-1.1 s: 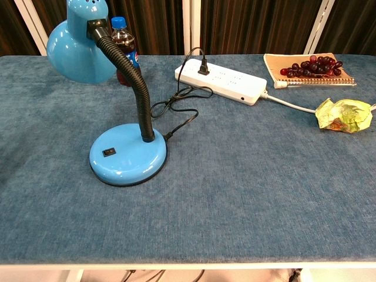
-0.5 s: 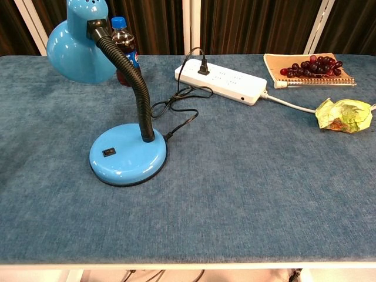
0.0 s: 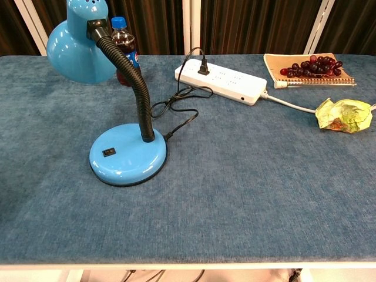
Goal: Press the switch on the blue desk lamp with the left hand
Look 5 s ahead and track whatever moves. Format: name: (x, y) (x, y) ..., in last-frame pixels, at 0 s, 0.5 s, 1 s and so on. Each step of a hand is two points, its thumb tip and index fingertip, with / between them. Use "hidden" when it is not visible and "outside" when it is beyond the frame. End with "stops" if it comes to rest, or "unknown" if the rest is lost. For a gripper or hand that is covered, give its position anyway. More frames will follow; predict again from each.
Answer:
left five-fingered robot hand: outside (32, 185)/(6, 179) (61, 193)/(29, 188) (59, 196)/(27, 191) (59, 196)/(27, 191) (61, 196)/(30, 191) (61, 197)/(30, 193) (60, 199)/(28, 194) (58, 199)/(25, 195) (49, 176)/(18, 173) (21, 115)/(0, 112)

